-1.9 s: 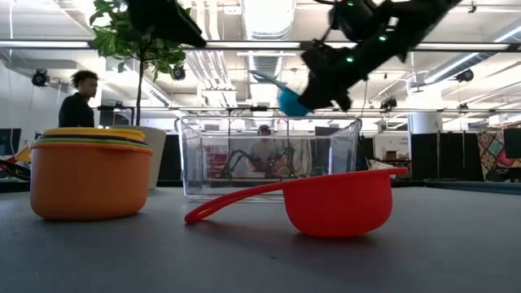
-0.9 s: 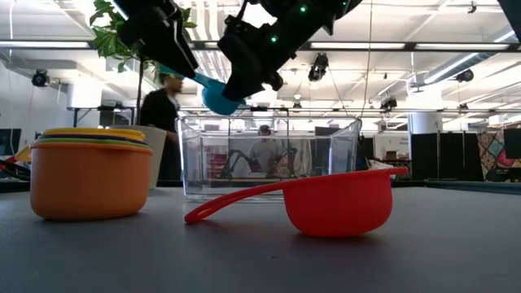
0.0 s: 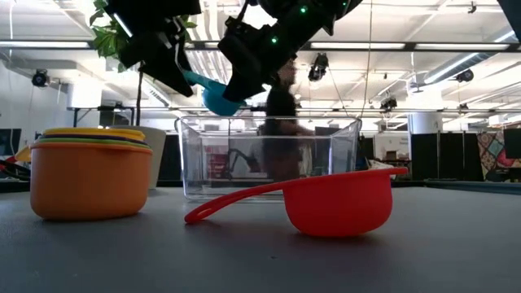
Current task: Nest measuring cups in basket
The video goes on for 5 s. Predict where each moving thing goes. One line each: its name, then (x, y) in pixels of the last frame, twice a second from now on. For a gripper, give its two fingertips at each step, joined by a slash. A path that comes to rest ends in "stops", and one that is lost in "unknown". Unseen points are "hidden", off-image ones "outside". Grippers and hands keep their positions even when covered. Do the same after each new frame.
teal measuring cup: (218, 95) (218, 96) (218, 96) (211, 92) (164, 48) (115, 87) (90, 116) (81, 121) (78, 128) (77, 135) (75, 143)
robot's left gripper: (194, 85)/(191, 95) (197, 84)/(194, 91) (195, 86)/(193, 91) (190, 84)/(187, 88) (142, 55)/(132, 49) (90, 89)/(66, 76) (74, 131)/(41, 118) (62, 131)/(25, 116) (66, 131)/(18, 110) (119, 74)/(83, 53) outside
robot's right gripper: (229, 97)/(229, 97) (230, 97)/(230, 97) (230, 97)/(230, 97) (234, 92)/(238, 93) (263, 43)/(267, 48) (297, 25)/(299, 33) (298, 24)/(300, 31) (298, 22)/(300, 30) (298, 22)/(300, 31) (312, 28)/(310, 38) (306, 34)/(302, 45)

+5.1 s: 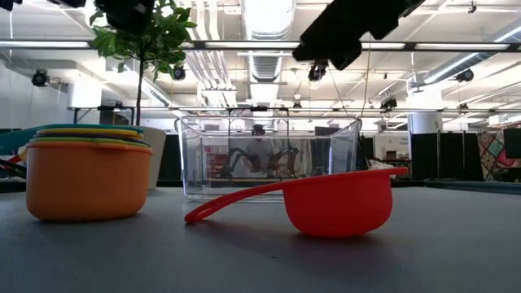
red measuring cup: (324, 201) (324, 201) (324, 201) (324, 201) (324, 200) (298, 174) (230, 113) (162, 52) (125, 50) (108, 87) (91, 124)
robot's left gripper: outside (150, 31)/(123, 10) (149, 40)/(123, 20) (148, 41)/(123, 20) (148, 41)/(123, 20) (148, 42)/(123, 20) (150, 16)/outside outside outside stops
robot's right gripper: (299, 44)/(294, 54) (278, 102)/(273, 109) (290, 127)/(287, 133) (305, 137)/(301, 144) (308, 179)/(303, 182) (316, 206)/(312, 206) (250, 106)/(250, 107) (168, 28)/(168, 28) (134, 85)/(134, 85) (122, 129)/(123, 130) (134, 119)/(143, 125)

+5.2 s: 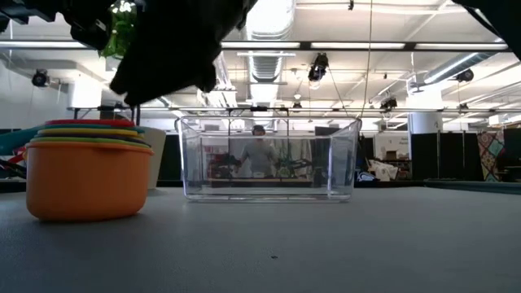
dark blue measuring cup: hidden hidden hidden hidden hidden hidden hidden hidden hidden (420, 85) (248, 52)
robot's left gripper: outside outside outside outside (125, 3)/outside (126, 1)/outside (126, 2)/outside (131, 8)/outside (131, 9)/outside (133, 11)/outside (127, 2)/outside
robot's right gripper: (135, 98)/(144, 106) (158, 97)/(165, 100) (230, 47)/(232, 55) (325, 35)/(321, 44) (389, 74)/(383, 83) (412, 86)/(404, 95) outside outside outside outside (266, 67)/(266, 67)

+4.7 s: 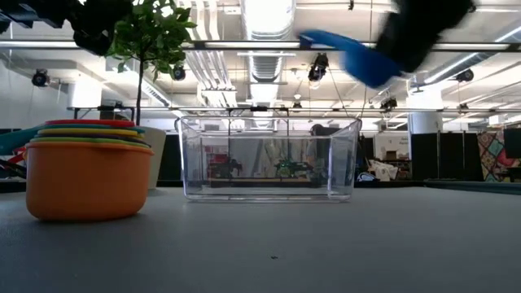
dark blue measuring cup: (362, 60) (173, 46) (99, 89) (97, 96) (95, 104) (94, 110) stops
robot's left gripper: (132, 6)/outside (123, 1)/outside (119, 3)/outside (120, 11)/outside (120, 14)/outside (117, 21)/(98, 1) (101, 40)/(73, 24) (122, 16)/(94, 1) (121, 10)/outside (122, 9)/outside (132, 28)/(94, 9)
robot's right gripper: (382, 79)/(382, 79) (207, 66)/(207, 66) (145, 101)/(145, 101) (149, 131)/(149, 131) (148, 125)/(150, 127) (175, 84)/(178, 93) (206, 39)/(207, 50) (251, 9)/(247, 19) (258, 33)/(256, 41) (259, 30)/(256, 37) (260, 36)/(258, 43)

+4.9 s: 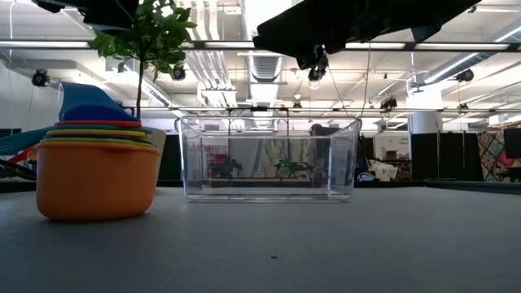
teal measuring cup: (82, 146) (82, 146) (82, 146) (90, 146) (94, 146) (94, 146) (95, 146) (98, 146) (100, 146) (102, 144) (103, 140)
red measuring cup: (92, 139) (92, 139) (92, 139) (99, 139) (103, 139) (103, 139) (104, 139) (106, 139) (107, 139) (107, 138) (106, 133)
dark blue measuring cup: (94, 110) (93, 110) (92, 110) (102, 109) (124, 92) (126, 96) (118, 113) (113, 125) (110, 132) (109, 131) (108, 126)
orange measuring cup: (96, 180) (96, 180) (96, 180) (105, 180) (109, 180) (109, 180) (111, 180) (114, 179) (116, 179) (119, 174) (124, 169)
green measuring cup: (96, 170) (96, 170) (96, 170) (104, 170) (108, 170) (108, 170) (110, 170) (113, 170) (115, 169) (117, 164) (120, 160)
purple measuring cup: (95, 163) (95, 163) (95, 163) (103, 163) (107, 163) (107, 163) (109, 163) (112, 162) (114, 162) (116, 158) (118, 153)
yellow measuring cup: (94, 155) (94, 155) (94, 155) (99, 155) (102, 155) (102, 155) (103, 154) (105, 154) (107, 154) (108, 151) (110, 147)
robot's left gripper: (129, 24)/(95, 5) (112, 75)/(67, 66) (102, 107)/(52, 107) (84, 112)/(59, 111) (97, 88)/(76, 85) (78, 111)/(56, 107) (69, 135)/(43, 133) (67, 117)/(6, 96) (81, 139)/(7, 116) (87, 147)/(14, 117) (80, 163)/(17, 148)
robot's right gripper: (259, 32)/(257, 39) (262, 46)/(259, 51) (268, 52)/(264, 58) stops

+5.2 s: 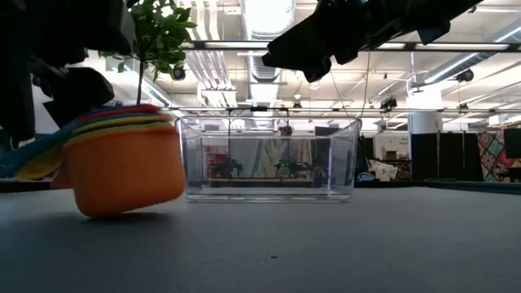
teal measuring cup: (102, 139) (125, 145) (125, 145) (125, 145) (130, 144) (134, 142) (132, 135) (140, 104) (138, 82) (132, 78) (134, 39)
red measuring cup: (105, 131) (129, 138) (129, 138) (129, 138) (133, 138) (136, 136) (134, 129) (140, 96) (138, 74) (132, 70) (134, 31)
dark blue measuring cup: (107, 123) (133, 130) (133, 130) (133, 130) (135, 130) (136, 129) (134, 123) (139, 90) (138, 68) (132, 63) (134, 25)
orange measuring cup: (123, 173) (138, 180) (138, 180) (138, 180) (139, 179) (140, 177) (138, 169) (146, 135) (146, 114) (139, 109) (142, 71)
green measuring cup: (120, 163) (137, 170) (137, 170) (137, 170) (138, 169) (139, 167) (138, 159) (145, 126) (145, 104) (138, 100) (141, 61)
purple measuring cup: (116, 155) (136, 162) (136, 162) (136, 162) (137, 161) (138, 159) (137, 151) (144, 118) (143, 97) (137, 92) (139, 54)
yellow measuring cup: (110, 147) (131, 153) (131, 153) (131, 153) (134, 153) (137, 150) (135, 143) (142, 111) (141, 90) (134, 85) (137, 46)
robot's left gripper: (83, 157)/(24, 141) (108, 150)/(52, 146) (131, 142)/(62, 144) (124, 165)/(55, 170) (118, 166)/(77, 169) (108, 167)/(77, 169) (99, 166)/(72, 167) (104, 128)/(78, 124) (105, 116)/(79, 113) (97, 121)/(70, 119) (103, 89)/(77, 82)
robot's right gripper: (268, 50)/(265, 57) (268, 50)/(265, 57) (268, 50)/(265, 57) (268, 50)/(265, 58) (269, 50)/(265, 58) (268, 50)/(265, 58) (273, 26)/(269, 36) outside outside stops

